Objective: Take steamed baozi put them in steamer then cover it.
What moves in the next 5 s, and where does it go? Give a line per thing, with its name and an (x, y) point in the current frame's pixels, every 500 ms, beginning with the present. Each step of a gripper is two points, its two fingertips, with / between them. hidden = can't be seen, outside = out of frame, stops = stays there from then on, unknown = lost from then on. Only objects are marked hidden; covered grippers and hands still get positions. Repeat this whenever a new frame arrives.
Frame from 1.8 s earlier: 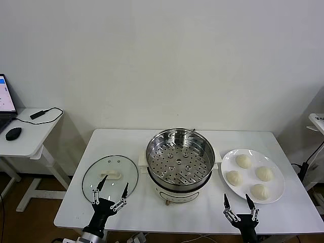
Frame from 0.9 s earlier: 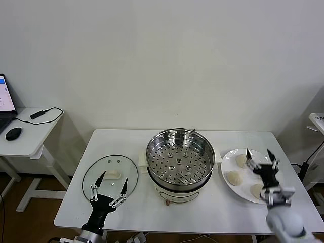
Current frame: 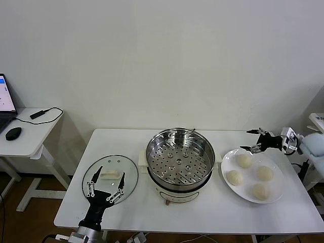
white baozi: (244, 161) (244, 161) (244, 161) (244, 161) (244, 160) (223, 139) (203, 126) (185, 139) (178, 145) stops
robot's left gripper: (100, 167)/(123, 173) (97, 167)/(120, 173) (97, 167)/(120, 173) (95, 167)/(119, 173) (94, 167)/(118, 172) (96, 165)/(120, 171) (95, 164)/(119, 169) (92, 163)/(116, 168) (90, 163)/(114, 168) (89, 163)/(114, 168) (92, 161)/(117, 167)
robot's right gripper: (251, 137)/(247, 153) (251, 146)/(254, 162) (248, 151)/(252, 166) (245, 153)/(249, 168) (244, 151)/(249, 164) (222, 120)/(232, 132) (190, 126)/(205, 132) (178, 141)/(193, 143) (171, 145)/(187, 147) (177, 137)/(195, 142) (220, 131)/(234, 146)

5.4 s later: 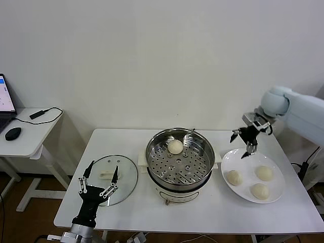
white baozi: (234, 178) (234, 178) (234, 178) (231, 176) (213, 166) (195, 157) (179, 150) (173, 154) (167, 158) (163, 162) (163, 162)
robot's right gripper: (237, 148)/(246, 164) (237, 163)/(244, 180) (235, 169)/(241, 185) (236, 169)/(242, 182) (231, 141)/(238, 154) (197, 134)/(205, 147) (173, 146)/(181, 159) (164, 152)/(171, 165) (162, 152)/(171, 168) (187, 139)/(196, 156) (241, 148)/(252, 166)

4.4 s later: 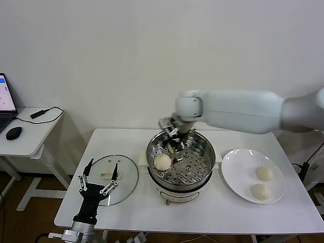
white baozi: (260, 191) (260, 191) (260, 191) (260, 191) (260, 191) (259, 187) (238, 157) (203, 152) (190, 162) (185, 171) (184, 172)
robot's right gripper: (176, 142)/(186, 159) (233, 144)/(244, 161) (256, 166)/(267, 184) (258, 178)/(268, 196) (259, 183)/(268, 199) (258, 181)/(265, 193) (230, 144)/(241, 156) (192, 147)/(207, 153) (181, 162)/(198, 162) (179, 172)/(196, 171) (176, 174)/(196, 172)

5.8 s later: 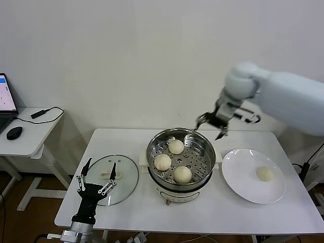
white baozi: (265, 173) (265, 173) (265, 173) (265, 173) (265, 173) (266, 172) (252, 148) (216, 138) (207, 146) (198, 153) (196, 157)
robot's right gripper: (210, 125)/(228, 137) (260, 134)/(271, 151) (271, 154)/(279, 171) (267, 162)/(274, 179) (265, 166)/(272, 182) (265, 164)/(270, 177) (248, 138)/(255, 152) (212, 133)/(221, 147) (197, 143)/(206, 156) (196, 148)/(205, 160) (195, 149)/(205, 163)

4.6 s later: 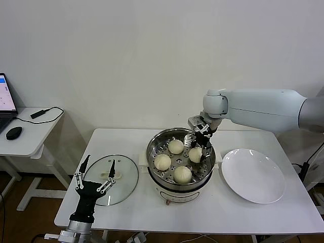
robot's left gripper: (88, 156)/(114, 161) (87, 156)/(113, 161) (87, 156)/(113, 161) (88, 154)/(114, 160) (88, 153)/(113, 161) (91, 156)/(109, 167) (101, 166)/(109, 177) (106, 166)/(111, 177) (108, 163)/(113, 173) (110, 159)/(114, 169) (111, 163)/(114, 168)
robot's right gripper: (196, 148)/(205, 161) (195, 148)/(205, 163) (183, 137)/(192, 154) (176, 76)/(167, 96) (234, 72)/(213, 80) (268, 117)/(246, 119) (280, 145)/(257, 144) (280, 154)/(257, 153) (276, 157)/(254, 155) (274, 158)/(252, 156) (273, 157)/(250, 155)

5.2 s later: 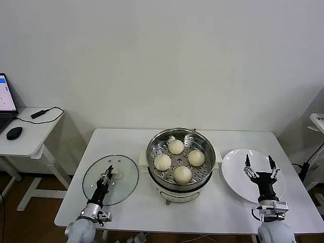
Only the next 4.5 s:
glass lid with white handle: (110, 180) (110, 170) (109, 159) (123, 152) (154, 150) (171, 151) (177, 152) (180, 154) stops
robot's left gripper: (112, 165)/(113, 168) (109, 164)/(110, 166) (96, 149)/(98, 151) (115, 131)/(117, 133) (151, 130)/(152, 132) (171, 131)/(171, 133) (179, 131)/(179, 133) (183, 133)/(183, 135) (185, 136)/(184, 138) (186, 137)/(186, 139)

